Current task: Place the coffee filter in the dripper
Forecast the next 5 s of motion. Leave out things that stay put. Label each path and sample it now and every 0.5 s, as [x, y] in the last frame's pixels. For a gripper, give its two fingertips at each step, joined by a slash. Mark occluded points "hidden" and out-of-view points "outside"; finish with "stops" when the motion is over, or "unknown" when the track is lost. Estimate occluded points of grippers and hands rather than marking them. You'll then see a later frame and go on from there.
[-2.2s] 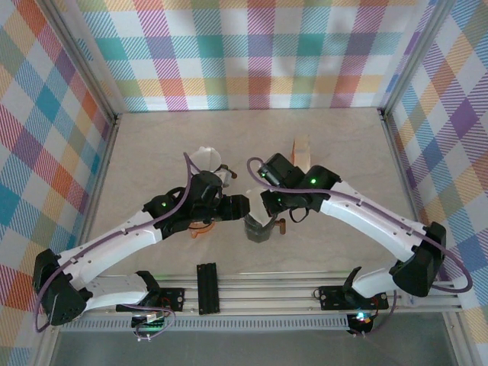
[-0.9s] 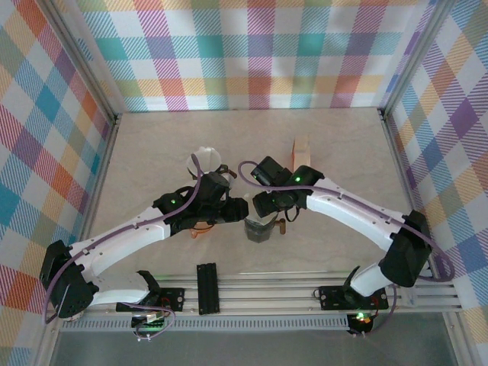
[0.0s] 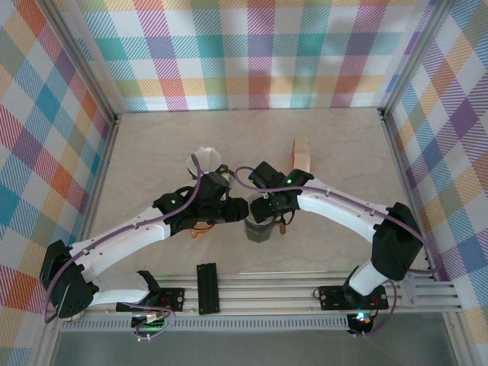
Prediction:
robot's left gripper: [234, 211]/[246, 210] [235, 212]/[246, 210] [235, 212]/[246, 211] [235, 212]/[246, 211] [235, 213]/[246, 211] [235, 213]/[246, 211] [234, 211]/[248, 209] [218, 205]/[234, 202] [164, 206]/[180, 200] [150, 218]/[160, 209] [171, 217]/[172, 214]
robot's right gripper: [259, 214]/[279, 206] [261, 208]/[283, 200] [262, 211]/[284, 203] [262, 210]/[284, 203] [263, 213]/[284, 206] [267, 198]/[291, 191] [275, 201]/[299, 195] [277, 200]/[302, 194] stops

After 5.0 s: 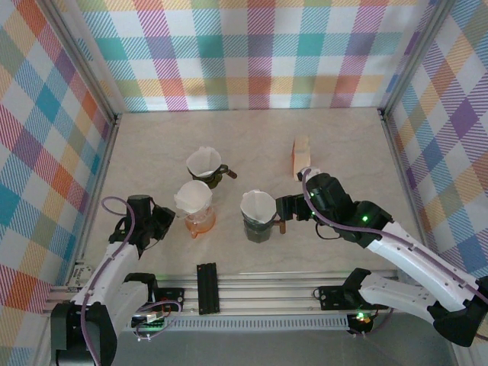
orange carafe with lined dripper: [196, 208] [196, 208] [196, 208] [202, 208] [213, 210] [220, 212] stops
olive green dripper with filter: [207, 168] [207, 168] [207, 168] [207, 168] [207, 168] [207, 168] [207, 168] [208, 168] [216, 167] [228, 167] [229, 167]
robot's left gripper: [170, 217]/[172, 215] [176, 210]/[177, 208] [181, 210]/[182, 208] [189, 212]/[189, 211] [202, 215]/[202, 215] [204, 220]/[205, 219] [179, 210]/[181, 206] [185, 193]/[186, 191] [201, 187]/[201, 186] [210, 186]/[212, 184] [180, 188]/[194, 169]

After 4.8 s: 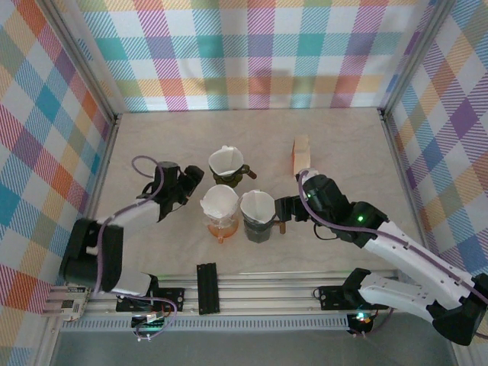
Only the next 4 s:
robot's left gripper: [190, 189]/[200, 174] [162, 177]/[180, 159] [133, 177]/[159, 164] [141, 189]/[166, 181] [149, 183]/[175, 179] stops
robot's right gripper: [279, 202]/[305, 196] [283, 193]/[312, 187] [289, 188]/[319, 182] [298, 178]/[329, 175] [317, 163]/[348, 164] [326, 174]/[352, 176] [321, 172]/[346, 172] stops

